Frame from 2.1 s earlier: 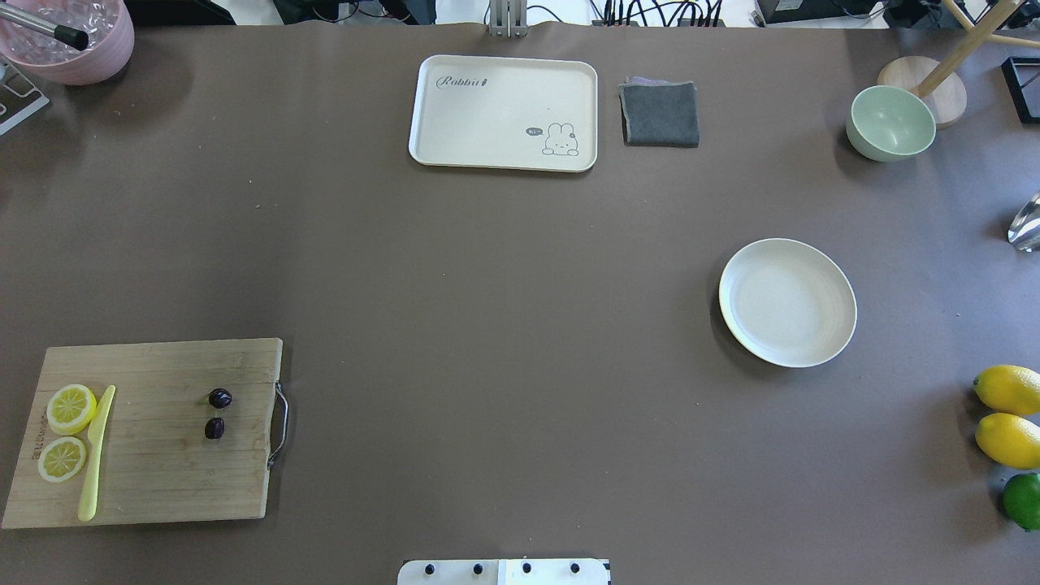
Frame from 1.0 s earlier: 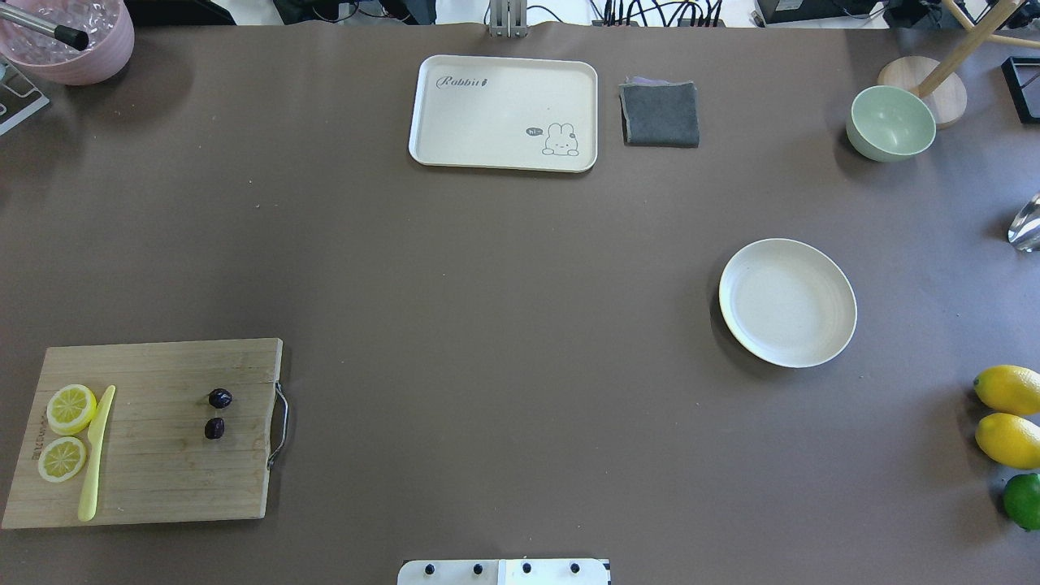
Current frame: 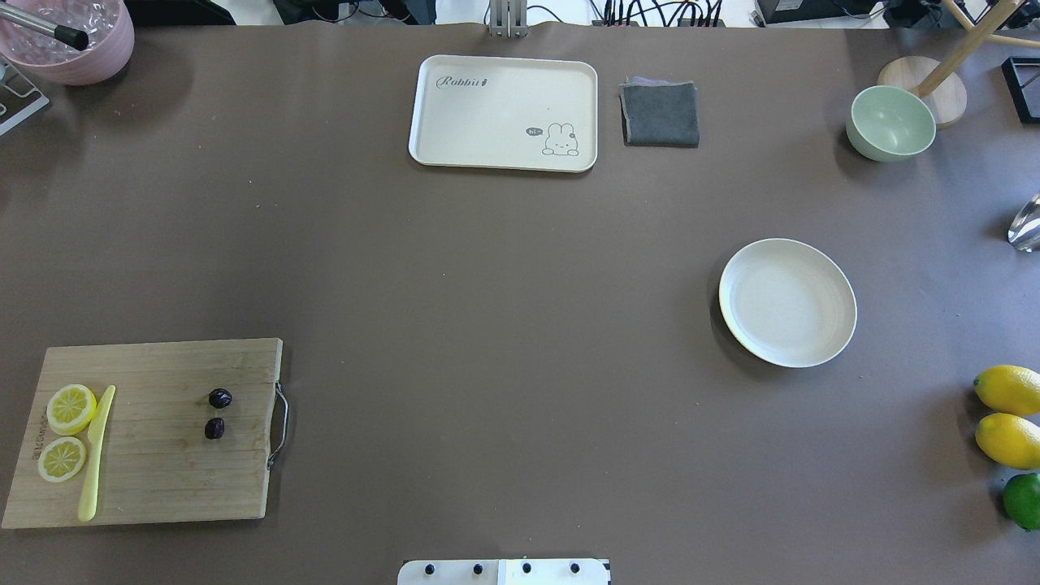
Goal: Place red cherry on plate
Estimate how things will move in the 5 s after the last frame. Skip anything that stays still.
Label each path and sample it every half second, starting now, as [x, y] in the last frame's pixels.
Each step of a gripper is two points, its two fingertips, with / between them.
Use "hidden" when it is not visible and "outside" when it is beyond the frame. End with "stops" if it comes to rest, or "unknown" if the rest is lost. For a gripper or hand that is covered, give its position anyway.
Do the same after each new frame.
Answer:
robot's right gripper: outside outside outside outside [1017, 258]/outside [924, 259]/[966, 250] [870, 258]/[921, 256] [844, 260]/[892, 258] [827, 266]/[871, 268] [819, 285]/[850, 286] [822, 295]/[826, 295]

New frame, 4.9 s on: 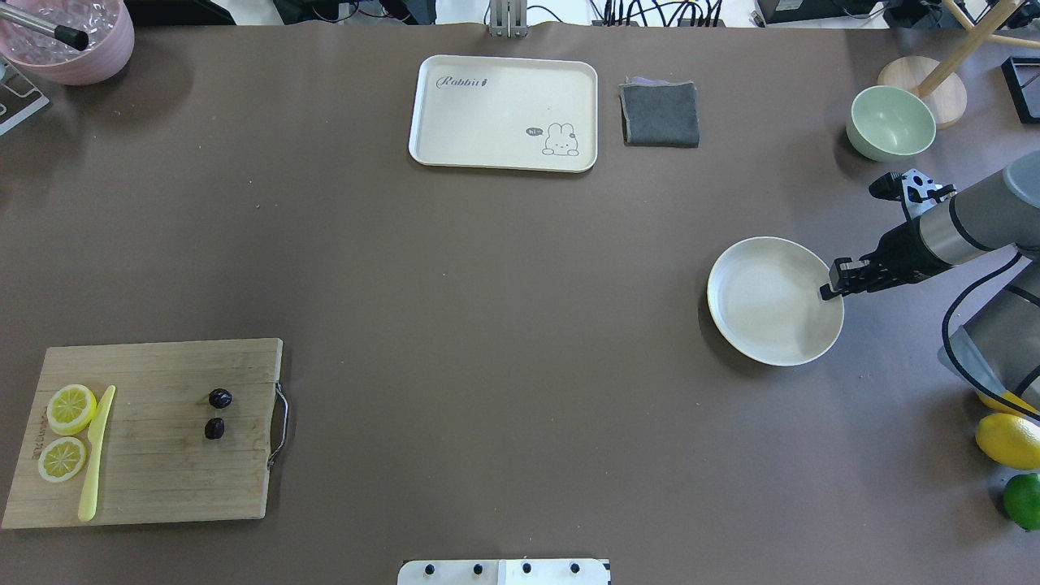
round cream plate: [775, 301] [743, 300] [628, 301] [558, 326] [542, 338] [535, 338] [520, 341] [513, 341] stops
pair of dark red cherries: [216, 413] [216, 413] [216, 413] [216, 413] [216, 413] [216, 413] [216, 413] [216, 413] [214, 411] [218, 405] [283, 382]
robot's left gripper: outside outside [14, 275]/[77, 270] [124, 349]/[183, 342] [160, 386]/[212, 382] [168, 393]/[218, 391] [179, 398]/[225, 397] [192, 406]/[226, 404] [201, 409]/[225, 407] [214, 401]/[218, 400] [261, 380]/[266, 380]
robot's right gripper: [823, 295]/[827, 295] [798, 288]/[801, 289] [688, 303]/[691, 304] [617, 332]/[620, 333] [604, 343]/[607, 344] [598, 343]/[601, 344] [580, 348]/[583, 349] [561, 337]/[586, 346] [558, 330]/[612, 349] [577, 324]/[630, 344] [637, 295]/[690, 318]

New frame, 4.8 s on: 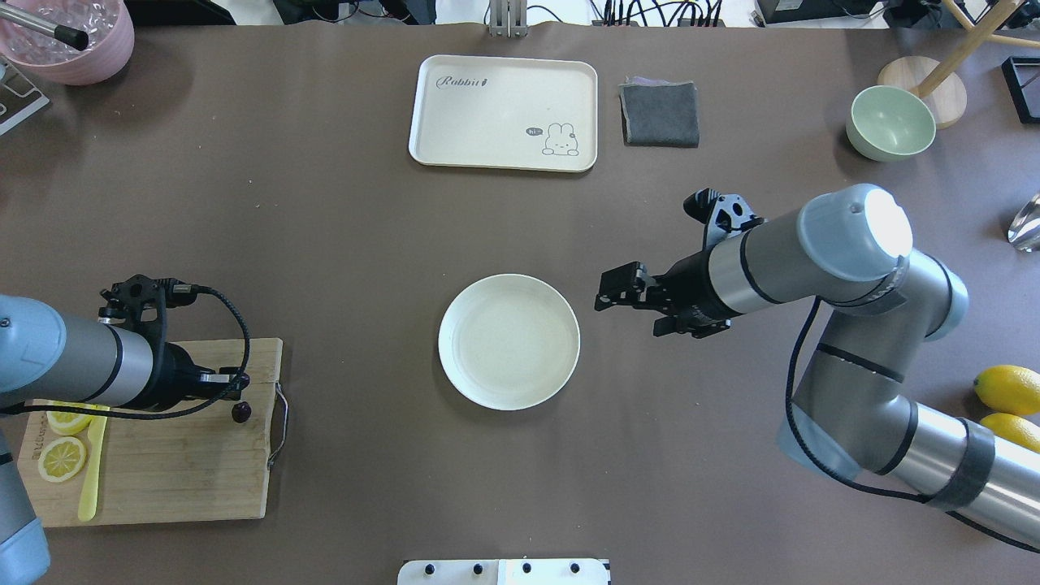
pair of dark red cherries: [239, 397] [347, 359] [416, 349] [482, 342] [498, 340] stops
robot's left gripper: [232, 391]/[237, 390] [334, 357]/[337, 356] [451, 343]/[454, 342] [487, 334]/[497, 331] [396, 283]/[458, 262] [217, 215]/[282, 212] [4, 185]/[61, 207] outside outside outside outside
robot's right gripper: [600, 305]/[654, 328] [697, 285]/[750, 306] [768, 276]/[820, 293] [814, 277]/[865, 290] [846, 254]/[897, 265] [933, 233]/[983, 239] [1026, 244]/outside outside outside outside outside

